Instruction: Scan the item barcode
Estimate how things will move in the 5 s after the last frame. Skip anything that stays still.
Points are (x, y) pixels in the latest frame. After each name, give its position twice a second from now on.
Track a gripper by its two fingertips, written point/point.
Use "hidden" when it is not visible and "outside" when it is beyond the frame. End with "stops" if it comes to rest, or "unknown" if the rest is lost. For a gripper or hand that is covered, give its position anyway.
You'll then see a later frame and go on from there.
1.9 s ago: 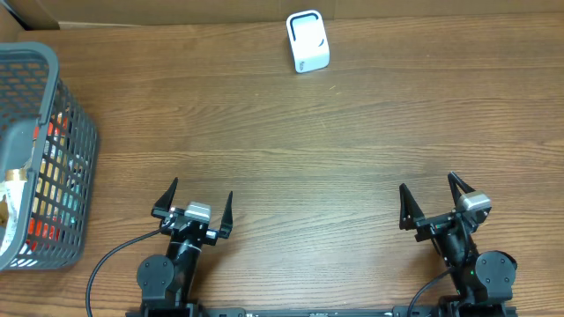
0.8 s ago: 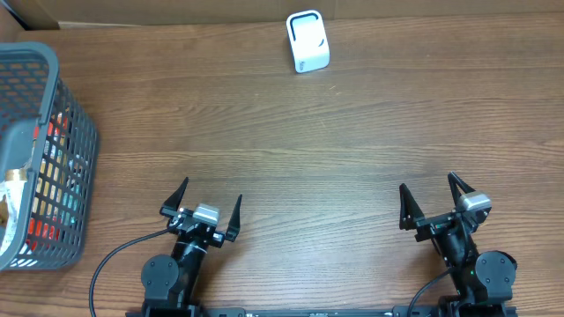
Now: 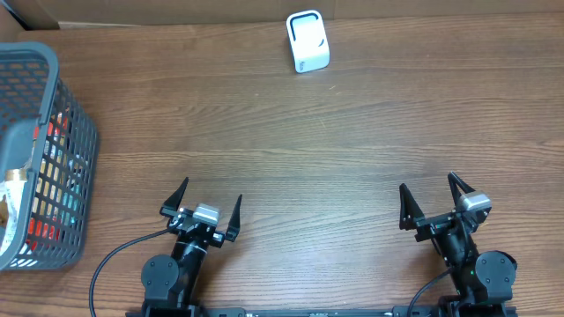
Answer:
orange spaghetti pack: (48, 178) (48, 178) (48, 178) hidden hidden (48, 178) (48, 178) (48, 178) (42, 175) (12, 157) (31, 153)
robot's left gripper: (190, 181)/(236, 196) (188, 177)/(235, 193) (158, 136)/(216, 156) (145, 68)/(207, 90) (19, 108)/(79, 81) outside outside/(35, 135) (26, 171)/(63, 146) (46, 172)/(53, 169) (19, 153)/(20, 153) outside

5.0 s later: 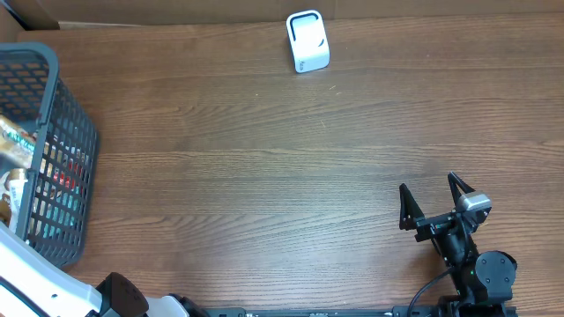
orange spaghetti pack: (31, 153) (36, 160) (37, 161) (37, 161) (93, 140) (163, 114) (235, 101) (313, 139) (343, 155) stops
robot's left gripper: outside outside/(20, 114) (5, 157)/(30, 123) (28, 158)/(38, 147) (14, 138)/(17, 135) outside (253, 118)/(256, 118) (332, 139)/(335, 138) (310, 136)/(344, 126) (56, 91)/(105, 66) outside/(9, 148)

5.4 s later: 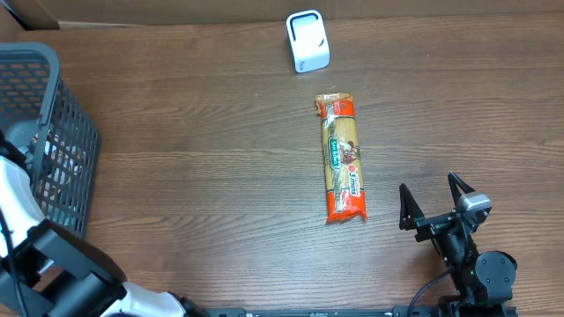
white tube with gold cap: hidden hidden hidden hidden hidden hidden hidden hidden (200, 97) (301, 146) (309, 164)
robot's left gripper: outside/(35, 169) outside/(36, 175) (25, 198)/(62, 175) (6, 194)/(49, 170) (22, 211)/(64, 190) (39, 197)/(39, 197) outside outside (220, 78)/(221, 78) (300, 141)/(301, 141) (272, 116)/(313, 106)

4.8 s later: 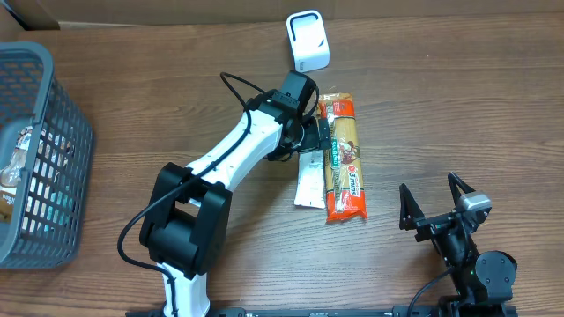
small teal packet: (55, 211) (55, 211) (55, 211) (55, 211) (55, 211) (55, 211) hidden hidden hidden (109, 69) (257, 136)
robot's left gripper: (288, 151)/(326, 142) (128, 58)/(179, 36) outside outside (42, 210)/(65, 172) (50, 219)/(75, 182) (64, 212)/(64, 212) (24, 184)/(24, 184) outside (136, 60)/(136, 60) (264, 134)/(264, 134)

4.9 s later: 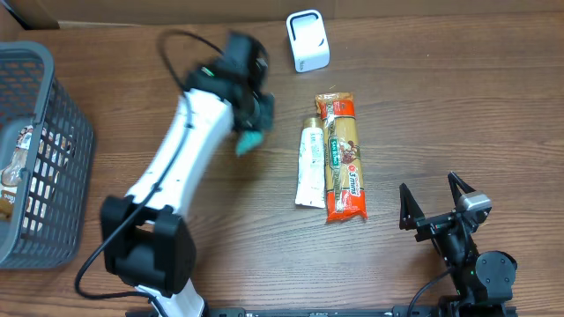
small teal packet: (253, 130) (277, 162) stops
beige and brown pouch: (28, 176) (28, 176) (28, 176) (28, 176) (28, 176) (28, 176) (28, 176) (28, 176) (23, 161) (9, 125) (43, 109)
robot's left gripper: (261, 126)/(261, 126) (247, 143)/(281, 143) (70, 60)/(130, 34) outside outside/(9, 136) outside/(34, 149) (16, 170)/(55, 153) (41, 167)/(49, 163) (38, 164)/(40, 163) outside outside

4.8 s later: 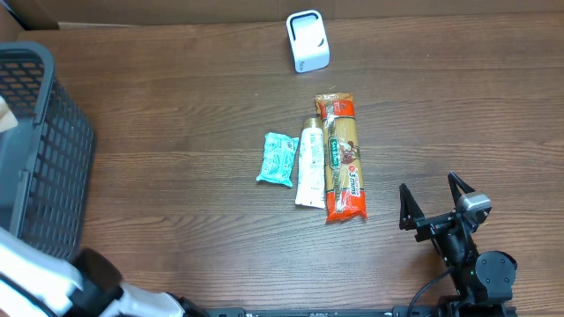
beige and brown pouch: (0, 104) (107, 117) (202, 133) (226, 171) stops
robot's left gripper: outside (115, 75)/(118, 74) (204, 123)/(206, 122) (208, 154)/(244, 143) (144, 89)/(200, 82) (68, 138)/(141, 137) (73, 145)/(139, 141) (84, 138)/(146, 135) stops
robot's right gripper: (403, 186)/(447, 174) (403, 186)/(447, 174) (403, 186)/(447, 174) (403, 186)/(447, 174) (403, 186)/(447, 174) (403, 186)/(447, 174) (403, 186)/(447, 174) (403, 186)/(447, 174) (402, 186)/(447, 174) (385, 191)/(422, 175) (369, 136)/(400, 133)

